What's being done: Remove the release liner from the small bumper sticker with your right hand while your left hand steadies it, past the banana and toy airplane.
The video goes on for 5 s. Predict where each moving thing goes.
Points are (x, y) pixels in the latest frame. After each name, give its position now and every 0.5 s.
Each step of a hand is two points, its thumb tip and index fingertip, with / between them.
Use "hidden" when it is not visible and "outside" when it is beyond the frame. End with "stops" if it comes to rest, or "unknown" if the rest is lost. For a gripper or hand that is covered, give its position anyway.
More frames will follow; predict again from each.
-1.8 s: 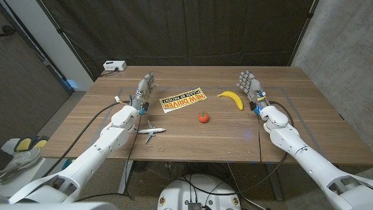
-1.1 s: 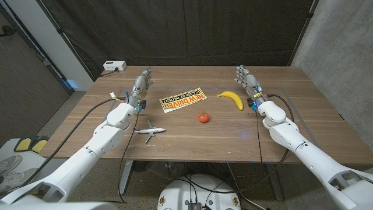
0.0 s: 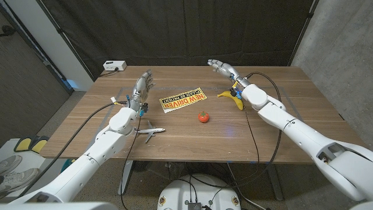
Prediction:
yellow bumper sticker with white liner: (183, 100) (183, 100) (183, 100) (183, 100) (183, 100) (183, 100) (183, 100) (183, 100) (184, 99) (187, 95) (188, 87)
right robot hand: (213, 70)/(208, 62) (198, 71)/(198, 64) (189, 76)/(191, 68) (185, 83)/(188, 73) (182, 88)/(185, 78) (183, 92)/(186, 82) (186, 95)/(192, 85) (190, 97)/(195, 87) (193, 98)/(196, 88) (196, 95)/(196, 88) (197, 88)/(198, 82)

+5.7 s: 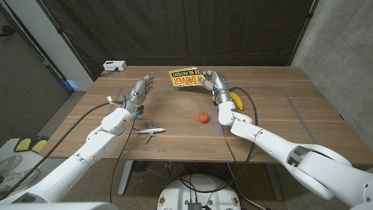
yellow bumper sticker with white liner: (191, 76) (195, 71) (197, 68) (199, 66) (200, 64) stops
left robot hand: (154, 87)/(153, 73) (158, 86)/(158, 75) (158, 81)/(158, 71) (158, 75)/(156, 66) (159, 70)/(158, 62) (163, 65)/(164, 58) (169, 64)/(170, 57) (174, 67)/(176, 58) (178, 69)/(179, 60) stops
right robot hand: (199, 79)/(201, 73) (205, 74)/(207, 71) (208, 72)/(211, 70) (211, 70)/(214, 69) (214, 69)/(217, 68) (215, 68)/(218, 67) stops

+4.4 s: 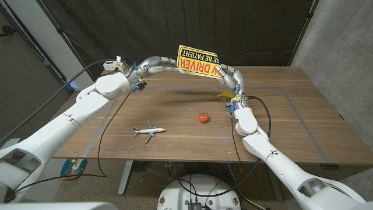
yellow bumper sticker with white liner: (202, 63) (201, 63) (201, 62) (201, 62) (201, 62) (201, 61) (202, 60) (203, 59) (203, 59) (205, 63) (195, 66)
left robot hand: (179, 70)/(180, 62) (179, 70)/(179, 62) (178, 69)/(179, 62) (177, 69)/(177, 64) (176, 68)/(177, 64) (177, 67)/(179, 63) (181, 67)/(180, 63) (181, 64)/(181, 60) (180, 62)/(182, 58) (183, 65)/(185, 61) (184, 64)/(185, 60)
right robot hand: (216, 67)/(219, 66) (216, 66)/(219, 66) (215, 66)/(219, 66) (215, 66)/(219, 66) (216, 65)/(219, 65) (217, 65)/(220, 65) (218, 64)/(221, 63) (219, 64)/(222, 63) (220, 64)/(223, 62) (223, 66)/(227, 61) (230, 67)/(237, 65)

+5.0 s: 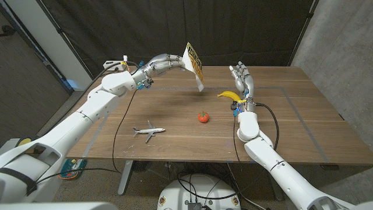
yellow bumper sticker with white liner: (195, 66) (194, 65) (195, 66) (198, 68) (201, 71) (204, 74) (205, 78) stops
left robot hand: (184, 64)/(185, 60) (183, 63)/(183, 59) (185, 63)/(185, 60) (188, 64)/(188, 61) (191, 67)/(192, 64) (193, 70)/(194, 67) (194, 72)/(196, 69) (195, 74)/(197, 70) (195, 75)/(198, 71) (194, 73)/(195, 70) (192, 74)/(193, 70)
right robot hand: (230, 67)/(237, 65) (227, 66)/(232, 64) (216, 71)/(221, 67) (206, 75)/(214, 67) (201, 75)/(211, 66) (198, 76)/(207, 66) (195, 76)/(205, 66) (195, 72)/(204, 67) (199, 69)/(205, 68) (205, 69)/(208, 70) (207, 70)/(209, 71)

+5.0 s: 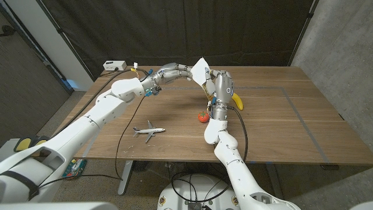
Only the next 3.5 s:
yellow bumper sticker with white liner: (206, 80) (206, 80) (206, 80) (206, 77) (206, 77) (207, 77) (224, 95) (232, 104)
left robot hand: (192, 74)/(193, 70) (188, 75)/(189, 71) (185, 76)/(186, 72) (182, 76)/(183, 73) (181, 76)/(182, 72) (183, 76)/(184, 72) (185, 79)/(188, 69) (184, 80)/(189, 67)
right robot hand: (207, 70)/(209, 71) (211, 70)/(213, 72) (219, 71)/(221, 73) (225, 72)/(227, 74) (230, 72)/(232, 75) (232, 72)/(235, 74) (230, 70)/(236, 68) (228, 68)/(235, 65)

